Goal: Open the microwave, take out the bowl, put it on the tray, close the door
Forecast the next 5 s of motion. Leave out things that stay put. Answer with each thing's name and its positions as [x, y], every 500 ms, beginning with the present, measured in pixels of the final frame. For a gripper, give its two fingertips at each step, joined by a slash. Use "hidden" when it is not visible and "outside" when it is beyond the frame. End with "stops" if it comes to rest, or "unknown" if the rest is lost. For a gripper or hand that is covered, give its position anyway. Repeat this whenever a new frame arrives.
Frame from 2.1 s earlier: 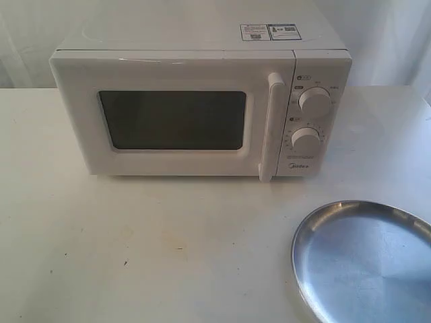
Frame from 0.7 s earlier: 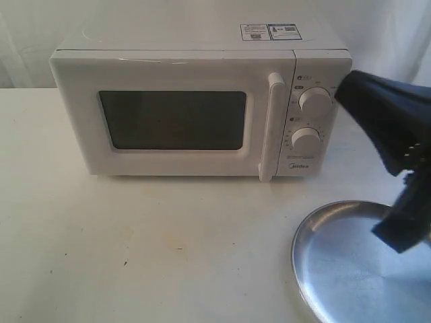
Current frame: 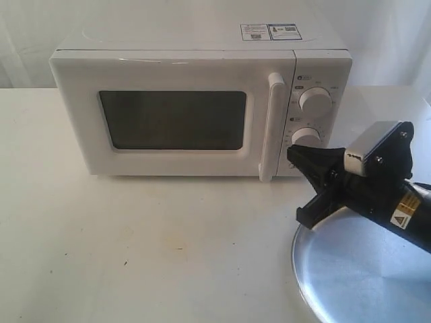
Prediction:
white microwave door: [174, 114] [174, 114] [174, 114] [174, 114] [174, 114] [174, 114] [171, 126] [168, 145] [157, 158] [137, 177] [123, 186]
robot's right gripper: [288, 151]/[288, 151] [296, 143]/[296, 143] [286, 146]/[293, 138] [252, 149]/[267, 128] [254, 144]/[266, 131] [255, 142]/[262, 134] [254, 147]/[260, 138] [241, 202]/[242, 189] [244, 204]/[247, 170] [287, 120]/[288, 120] [249, 149]/[249, 148]

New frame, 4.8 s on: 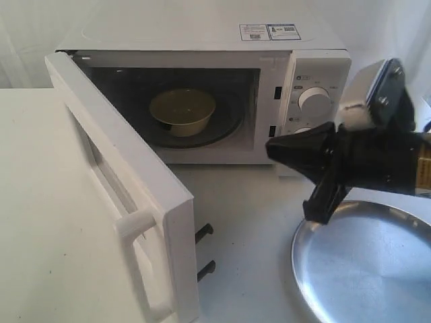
cream bowl: [182, 112] [182, 112] [182, 112] [182, 110] [190, 106] [241, 129] [351, 210] [398, 250] [395, 253] [390, 255] [383, 258]
robot's right gripper: [265, 149]/[265, 149] [223, 135]/[224, 135] [169, 147]/[182, 117] [171, 144]/[181, 116] [174, 131]/[175, 128] [196, 140]/[198, 137] [309, 239]/[312, 237] [357, 265]/[360, 264] [355, 272]/[358, 270] [313, 271]/[339, 255] [293, 230]/[322, 211]

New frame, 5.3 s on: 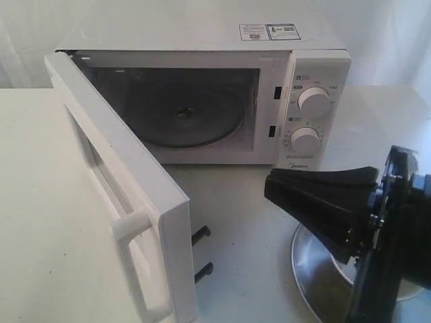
white microwave door: [123, 186] [123, 186] [123, 186] [124, 186] [127, 185] [129, 184] [147, 162] [172, 124] [173, 114] stops
robot's right gripper: [268, 182]/[269, 180] [226, 121]/[227, 121] [131, 47]/[132, 47] [83, 124]/[84, 124] outside [168, 74]/[168, 74] [60, 160]/[60, 160] [328, 41]/[328, 40] outside [378, 64]/[379, 64] outside

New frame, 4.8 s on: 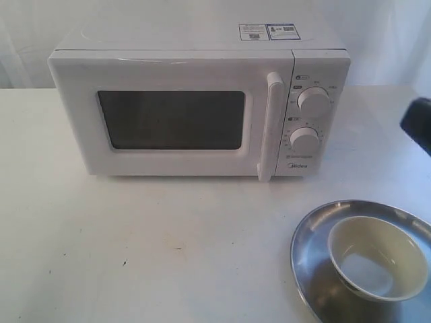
robot's right gripper: [416, 109]/[417, 109] outside outside outside outside outside stops

